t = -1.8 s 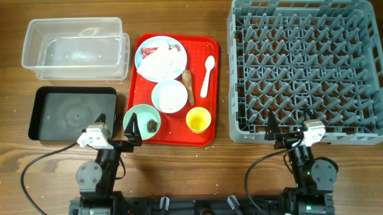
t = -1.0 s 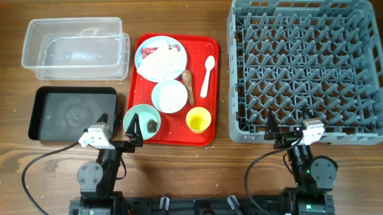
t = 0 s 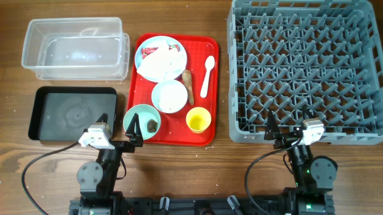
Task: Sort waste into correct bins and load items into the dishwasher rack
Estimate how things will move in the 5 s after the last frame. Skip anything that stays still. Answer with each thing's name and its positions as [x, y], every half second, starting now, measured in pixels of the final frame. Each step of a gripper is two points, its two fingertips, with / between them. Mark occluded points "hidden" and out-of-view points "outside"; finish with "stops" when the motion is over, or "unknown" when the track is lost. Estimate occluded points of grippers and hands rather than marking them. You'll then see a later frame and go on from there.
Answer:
crumpled white napkin: [159, 62] [159, 62] [159, 62] [159, 62] [159, 62] [160, 61] [161, 59] [162, 56] [118, 53] [95, 54] [99, 57]
red wrapper: [160, 51] [160, 51] [160, 51] [160, 51] [160, 51] [160, 49] [161, 46] [162, 43] [157, 48] [154, 51] [155, 52]
robot's left gripper: [106, 114]/[135, 114] [106, 114]/[135, 114] [106, 114]/[135, 114] [106, 114]/[135, 114] [98, 102]/[130, 104] [137, 23]/[167, 29] [153, 50]/[175, 59] [164, 56]/[164, 56] [99, 9]/[99, 9] [90, 21]/[119, 20] [153, 45]/[174, 56]
robot's right gripper: [270, 111]/[302, 107] [270, 111]/[302, 107] [270, 111]/[302, 107] [270, 111]/[302, 107] [267, 99]/[301, 83] [262, 57]/[290, 47] [257, 62]/[283, 55] stops

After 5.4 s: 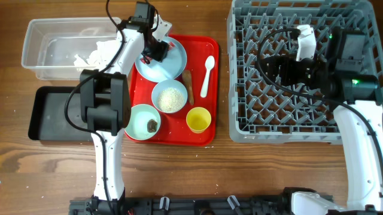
red wrapper: [157, 52] [103, 29] [71, 51] [68, 53] stops
green bowl: [142, 122] [142, 122] [142, 122] [142, 122] [135, 118] [118, 107] [102, 97] [83, 90] [93, 67] [118, 52] [144, 49]
brown food scrap: [152, 125] [152, 125] [152, 125] [152, 125] [144, 121] [124, 110] [103, 99] [83, 98] [77, 105] [77, 109] [77, 109]
robot's left gripper: [156, 51]/[167, 56] [120, 14]/[120, 14] [93, 40]/[123, 38] [148, 103]/[174, 102] [154, 121]/[168, 121] [161, 123]/[161, 123] [154, 99]/[154, 99] [81, 84]/[81, 84] [65, 75]/[65, 75] [162, 43]/[162, 43] [158, 65]/[176, 69]

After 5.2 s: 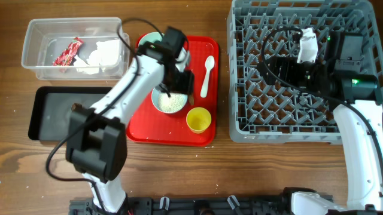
light blue bowl: [169, 96] [164, 95] [133, 93] [92, 103] [76, 94] [74, 91] [75, 97] [88, 98] [143, 94] [166, 109] [165, 107]
white rice: [171, 99] [165, 98] [134, 98] [89, 119] [80, 122] stops
robot's left gripper: [174, 85]/[190, 87] [186, 100]/[187, 100] [140, 84]/[140, 84] [93, 95]/[93, 95] [64, 87]/[64, 87] [63, 86]/[63, 86] [66, 92]/[66, 92] [65, 91]/[65, 91] [162, 92]/[162, 92] [165, 114]/[184, 118] [187, 107]/[204, 112]

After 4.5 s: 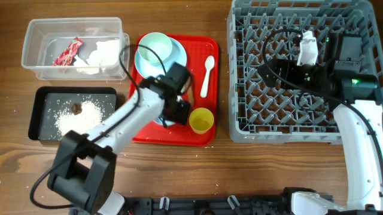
yellow cup: [201, 121] [201, 121] [212, 82] [213, 75] [214, 68] [218, 63] [217, 58] [217, 54] [255, 82] [273, 112] [267, 119]
robot's left gripper: [165, 114]/[184, 118] [187, 107]/[204, 112] [204, 83]/[204, 83] [213, 70]/[213, 70] [214, 69]/[214, 69] [212, 67]/[212, 66] [204, 61]/[204, 61] [207, 63]/[207, 63] [202, 63]/[204, 59] [159, 74]/[173, 72] [158, 74]/[171, 73]
robot's right gripper: [259, 69]/[285, 71] [259, 69]/[285, 71] [247, 73]/[266, 69] [225, 72]/[229, 50] [215, 72]/[219, 58] [238, 57]/[242, 51] [229, 62]/[237, 48] [222, 66]/[222, 54] [256, 66]/[266, 68] [274, 111]/[293, 116] [268, 79]/[297, 85]

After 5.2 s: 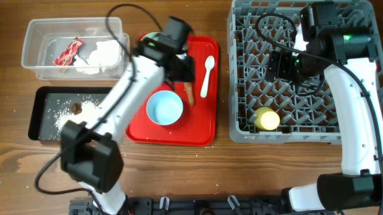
light blue bowl: [165, 107] [165, 107] [165, 107] [165, 107] [165, 107] [172, 101] [225, 55] [279, 8] [266, 12] [255, 19] [248, 39]
carrot: [188, 87] [189, 86] [181, 89] [135, 105] [90, 121] [81, 124] stops
robot's left gripper: [174, 74]/[191, 74] [186, 82]/[196, 81] [185, 67]/[187, 67] [78, 115]/[79, 112] [60, 107]/[65, 97] [43, 98]/[63, 68] stops
robot's right gripper: [267, 74]/[298, 81] [267, 75]/[298, 81] [267, 74]/[298, 79] [266, 68]/[296, 73] [228, 64]/[256, 63] [173, 111]/[188, 109] [202, 78]/[202, 78] [287, 12]/[287, 12] [271, 10]/[271, 10] [247, 25]/[267, 19] [189, 22]/[212, 21]

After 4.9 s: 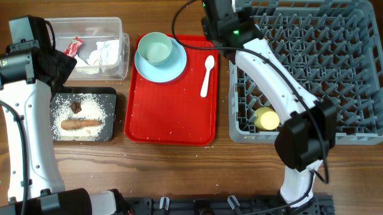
green bowl: [155, 48] [155, 50] [157, 58] hidden [269, 50] [263, 61] [252, 79] [250, 82] stops
light blue plate: [160, 59] [160, 59] [160, 59] [160, 59] [160, 59] [160, 59] [160, 59] [158, 66] [154, 75] [189, 69] [233, 59]
robot's right gripper: [211, 22]/[239, 16] [167, 57]/[174, 58] [178, 53]/[178, 54] [292, 62]/[292, 62] [272, 45]/[272, 45] [265, 54]/[265, 54] [218, 56]/[247, 47] [174, 72]/[187, 75] [177, 82]/[177, 82] [221, 28]/[221, 28] [331, 12]/[331, 12]

